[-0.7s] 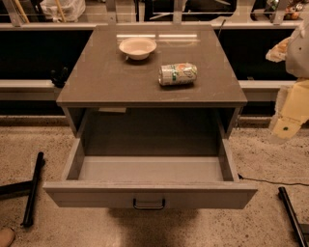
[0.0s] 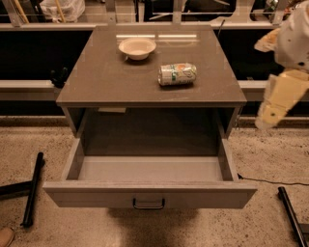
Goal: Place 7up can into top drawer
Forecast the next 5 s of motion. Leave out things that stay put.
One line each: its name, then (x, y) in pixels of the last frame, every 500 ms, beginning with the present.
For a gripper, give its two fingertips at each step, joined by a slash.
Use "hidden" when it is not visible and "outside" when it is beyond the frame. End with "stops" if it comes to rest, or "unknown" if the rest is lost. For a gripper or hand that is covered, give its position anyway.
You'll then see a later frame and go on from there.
robot gripper: (263, 125)/(257, 47) (228, 106)/(220, 40) (214, 99)/(206, 37) (209, 96)/(201, 36) (199, 92)/(194, 35) (192, 92)/(186, 38) (188, 93)/(181, 44) (184, 92)/(177, 52) (180, 85)/(177, 61) (181, 86)/(178, 62) (185, 89)/(180, 64)

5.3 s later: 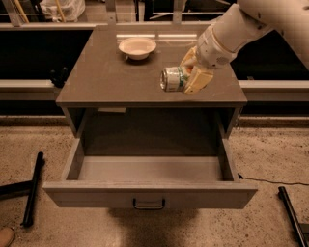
7up can: (183, 79) (181, 87) (174, 110) (166, 131) (164, 144) (153, 144) (143, 144) (134, 144) (128, 144) (125, 146) (123, 146)
robot gripper: (187, 92)/(182, 66) (186, 101)/(180, 74) (177, 125)/(172, 97) (169, 144)/(164, 117) (167, 156)/(163, 131) (155, 155)/(153, 132) (144, 155)/(143, 133) (134, 155)/(135, 134) (128, 155)/(129, 134) (124, 157)/(127, 136) (122, 157)/(126, 136)

